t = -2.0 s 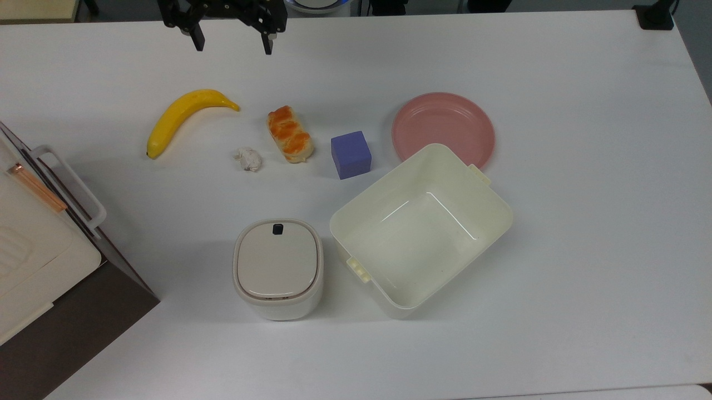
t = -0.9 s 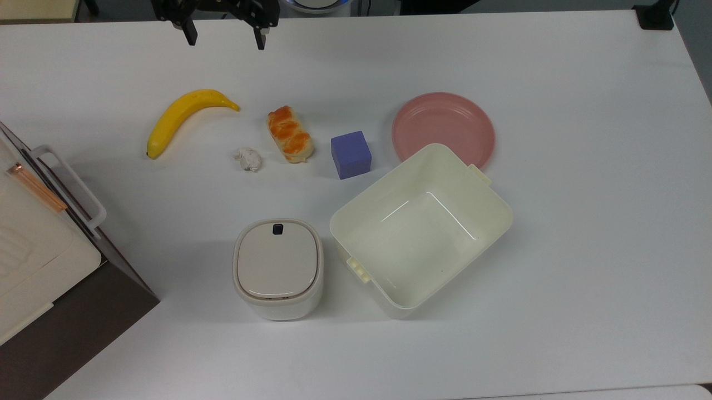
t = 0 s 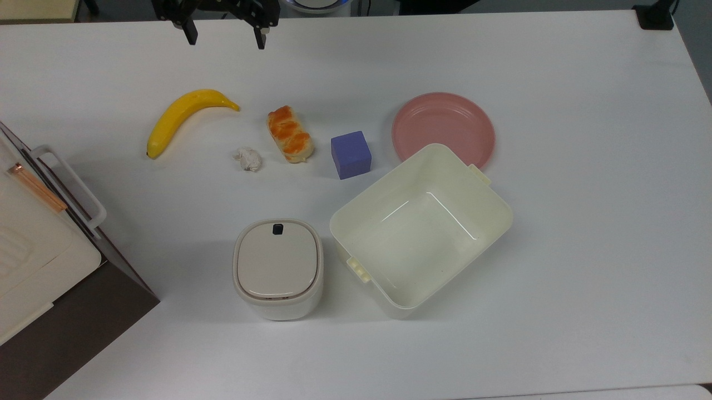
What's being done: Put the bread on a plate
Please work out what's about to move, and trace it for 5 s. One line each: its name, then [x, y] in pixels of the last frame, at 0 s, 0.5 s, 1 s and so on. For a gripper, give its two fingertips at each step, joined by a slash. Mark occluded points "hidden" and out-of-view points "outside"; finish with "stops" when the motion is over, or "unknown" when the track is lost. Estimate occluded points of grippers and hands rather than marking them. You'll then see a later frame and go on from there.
gripper: [196, 41]/[259, 46] [197, 42]/[260, 47] [201, 45]/[263, 50] [213, 50]/[276, 51] [249, 86]/[306, 84] [275, 105]/[324, 102] [277, 115]/[322, 112] [273, 128]/[315, 125] [277, 131]/[303, 128] [287, 131]/[290, 131] [280, 130]/[284, 129]

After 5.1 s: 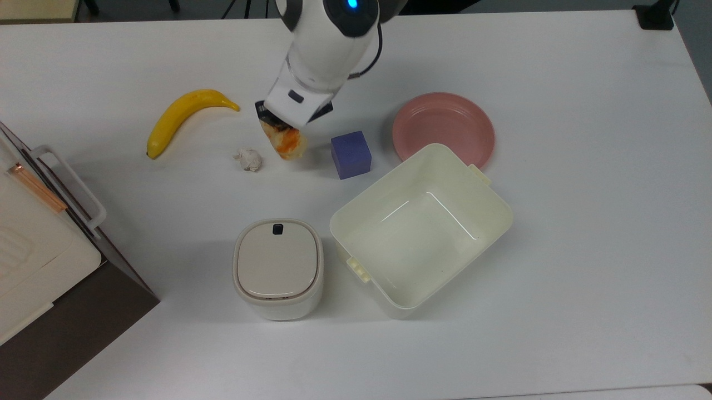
golden bread roll: [283, 130] [305, 76] [361, 54] [396, 86] [412, 116] [436, 117] [449, 120] stops
gripper: [280, 126]/[283, 126] [302, 71]/[306, 70] [359, 40]/[363, 40] [399, 83]/[402, 83] [412, 111]/[415, 112] [435, 113]/[439, 113] [428, 108]/[456, 112] [411, 101]/[452, 105] [395, 99]/[438, 100] [330, 98]/[376, 94] [245, 76]/[302, 70]

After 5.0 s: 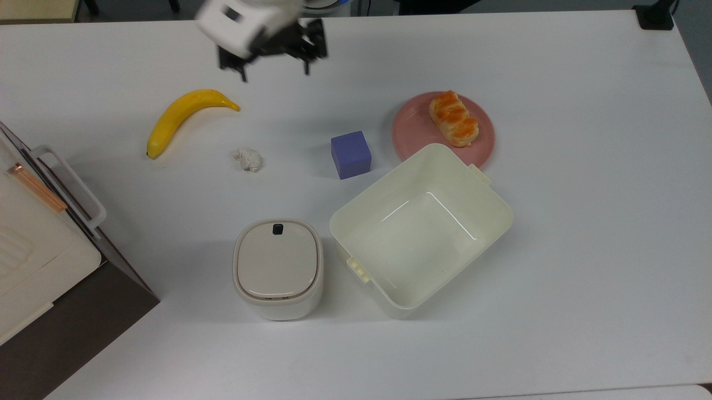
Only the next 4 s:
gripper: [245, 76]/[302, 70] [199, 44]/[262, 42] [181, 52]/[247, 60] [212, 78]/[277, 87] [216, 74]/[279, 84] [222, 66]/[282, 77] [223, 62]/[283, 73] [224, 49]/[285, 61] [224, 51]/[285, 62]

